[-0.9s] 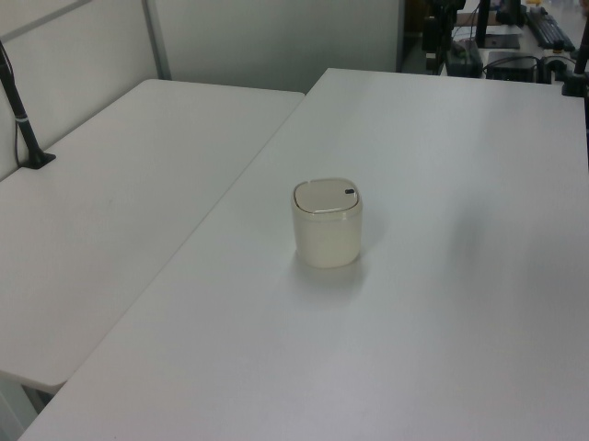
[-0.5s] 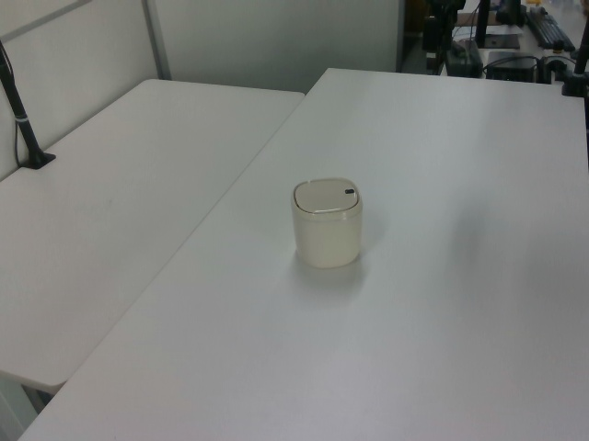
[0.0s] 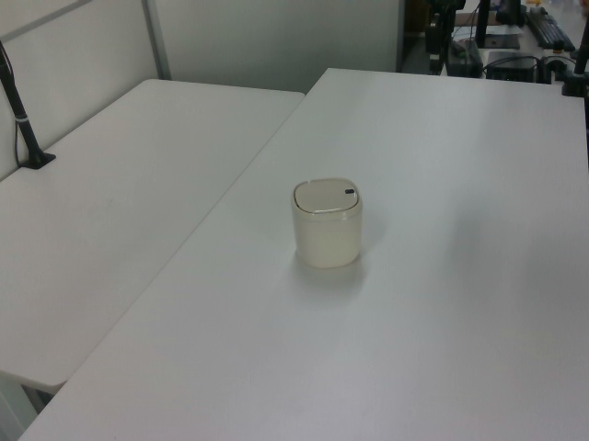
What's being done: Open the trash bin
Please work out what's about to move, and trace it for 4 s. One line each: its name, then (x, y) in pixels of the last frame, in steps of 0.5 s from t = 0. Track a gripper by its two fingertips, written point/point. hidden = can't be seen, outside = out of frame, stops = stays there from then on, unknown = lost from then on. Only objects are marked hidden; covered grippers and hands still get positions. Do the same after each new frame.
cream trash bin lid: (326, 196) (326, 196) (326, 196) (326, 196) (326, 197) (323, 191) (304, 178) stops
gripper: (442, 60)/(436, 71) (437, 73)/(437, 73) (401, 116)/(401, 116) (354, 171)/(354, 172) (346, 197)/(346, 197) (345, 179)/(345, 180) (407, 86)/(407, 87) (441, 67)/(440, 69) (445, 59)/(436, 71)

